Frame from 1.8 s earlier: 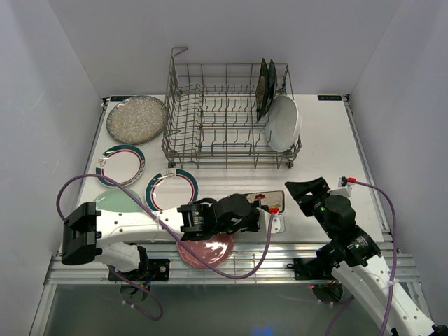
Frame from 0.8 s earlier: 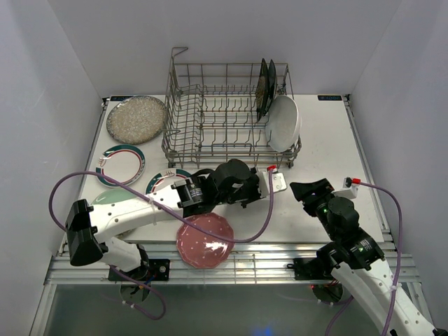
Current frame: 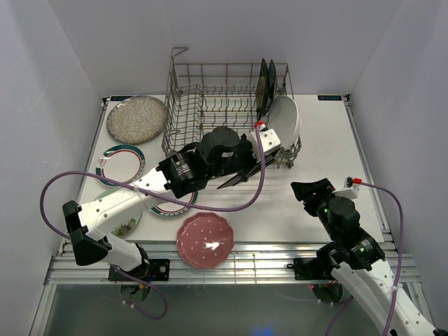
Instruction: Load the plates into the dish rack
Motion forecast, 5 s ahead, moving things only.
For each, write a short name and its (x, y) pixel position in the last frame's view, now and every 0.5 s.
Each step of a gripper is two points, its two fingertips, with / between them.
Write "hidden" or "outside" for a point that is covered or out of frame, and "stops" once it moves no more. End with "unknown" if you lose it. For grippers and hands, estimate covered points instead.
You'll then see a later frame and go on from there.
square floral plate: (249, 168) (249, 150) (250, 129) (247, 107) (236, 85) (240, 79) (249, 79) (250, 78) (244, 71) (245, 77) (247, 76)
robot's left gripper: (265, 158)/(266, 160) (263, 137)/(265, 139) (264, 113)/(266, 115) (260, 87)/(262, 89) (245, 67)/(247, 68) (246, 63)/(248, 64) (256, 55)/(258, 55) (253, 55)/(255, 55) (247, 45)/(248, 46) (246, 51)/(248, 51) (246, 50)/(248, 50)

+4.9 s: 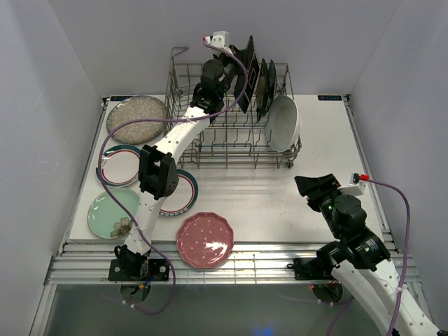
square floral plate: (247, 75) (246, 86) (246, 84) (246, 87) (249, 88) (252, 86) stops
robot's left gripper: (246, 50)/(248, 49) (246, 62)/(247, 61) (245, 59)/(246, 59) (246, 64)/(247, 64) (246, 63)/(249, 63) (246, 53)/(250, 53) (244, 57)/(250, 57) (230, 51)/(244, 54) (199, 76)/(222, 85) (173, 107)/(199, 121) (181, 138)/(203, 154)
robot's right gripper: (296, 177)/(305, 186) (296, 176)/(305, 185) (292, 175)/(302, 184) (292, 175)/(302, 184) (292, 175)/(302, 184) (293, 175)/(302, 184) (293, 175)/(302, 184) (290, 178)/(300, 186) (277, 183)/(289, 189) (265, 199)/(277, 201) (264, 206)/(279, 207)

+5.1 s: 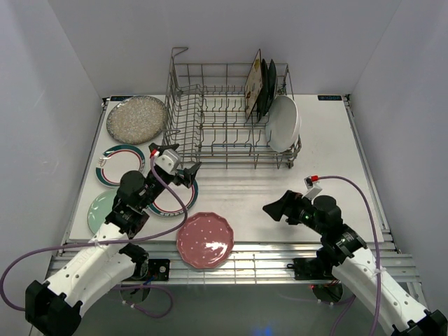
pink polka-dot plate: (205, 240) (205, 240) (205, 240) (205, 240) (205, 240) (205, 240) (207, 239) (216, 233) (225, 229) (228, 226) (227, 225)
robot's left gripper: (180, 144)/(201, 161) (176, 151)/(197, 167) (177, 151)/(198, 168) (176, 150)/(197, 167) (176, 150)/(197, 167) (176, 150)/(197, 167) (176, 150)/(197, 167) (177, 151)/(198, 167) (183, 155)/(202, 173) (202, 174)/(211, 199) (219, 193)/(223, 219)
robot's right gripper: (263, 207)/(278, 209) (257, 214)/(272, 215) (242, 223)/(260, 220) (225, 225)/(243, 220) (216, 225)/(233, 220) (223, 226)/(234, 223) (226, 224)/(228, 223) (239, 221)/(240, 220) (251, 219)/(251, 218) stops

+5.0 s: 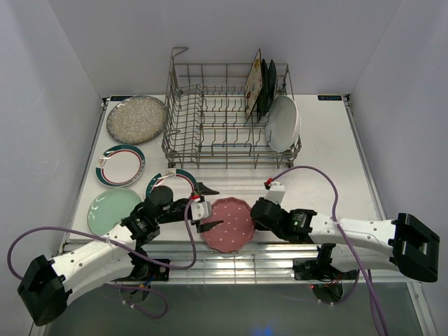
pink polka-dot plate: (227, 225) (227, 225) (227, 223) (228, 218) (228, 216) (228, 216) (229, 213) (231, 211) (226, 214) stops
robot's left gripper: (219, 193)/(223, 219) (225, 203)/(228, 228) (228, 210)/(229, 236) (231, 219)/(230, 245) (232, 222)/(230, 246) (231, 222)/(230, 243) (231, 227)/(230, 240) (232, 234)/(232, 234) (228, 238)/(228, 238) stops
robot's right gripper: (253, 217)/(254, 217) (252, 217)/(252, 217) (252, 216)/(252, 216) (255, 213)/(255, 213) (254, 213)/(254, 213) (253, 214)/(253, 214) (253, 213)/(254, 213) (257, 211)/(257, 211) (249, 205)/(253, 207) (247, 201)/(255, 205) (256, 200)/(266, 205)

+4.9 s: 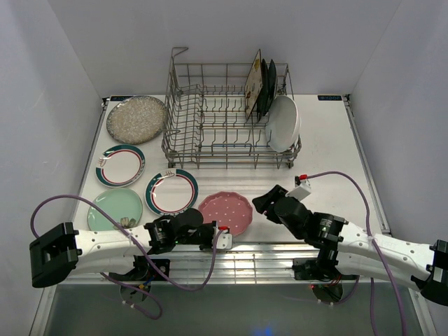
pink polka-dot plate: (225, 214) (228, 213) (232, 213) (236, 211) (242, 203) (249, 188) (256, 164) (262, 137) (249, 101) (233, 72) (230, 66)
robot's left gripper: (228, 238)/(228, 238) (231, 240)/(231, 240) (233, 238)/(233, 238) (238, 233)/(238, 233) (244, 224)/(244, 224) (252, 214)/(252, 214) (262, 192)/(262, 192) (268, 163)/(268, 163) (268, 117)/(268, 117) (243, 69)/(243, 69) (233, 61)/(233, 61)
robot's right gripper: (254, 200)/(264, 205) (260, 200)/(270, 206) (262, 201)/(272, 207) (264, 200)/(274, 206) (269, 203)/(278, 209) (268, 204)/(279, 210) (269, 204)/(279, 210) (269, 205)/(279, 210) (269, 206)/(279, 212) stops

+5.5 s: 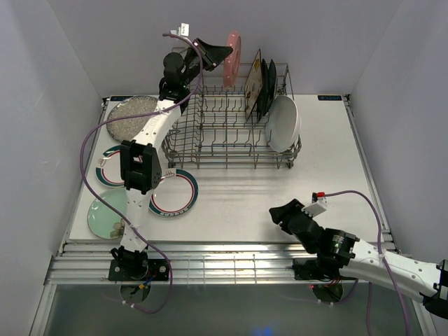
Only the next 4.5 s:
pink polka-dot plate: (232, 60) (232, 66) (237, 69) (240, 72) (240, 74) (238, 75) (237, 76) (235, 77) (232, 78) (231, 78)
robot's left gripper: (231, 48)/(231, 48) (228, 54)/(228, 54) (232, 53)/(232, 53) (239, 63)/(239, 63) (238, 59)/(238, 59) (235, 63)/(235, 63) (233, 63)/(233, 63) (233, 64)/(233, 64) (228, 65)/(228, 65) (226, 66)/(226, 66)

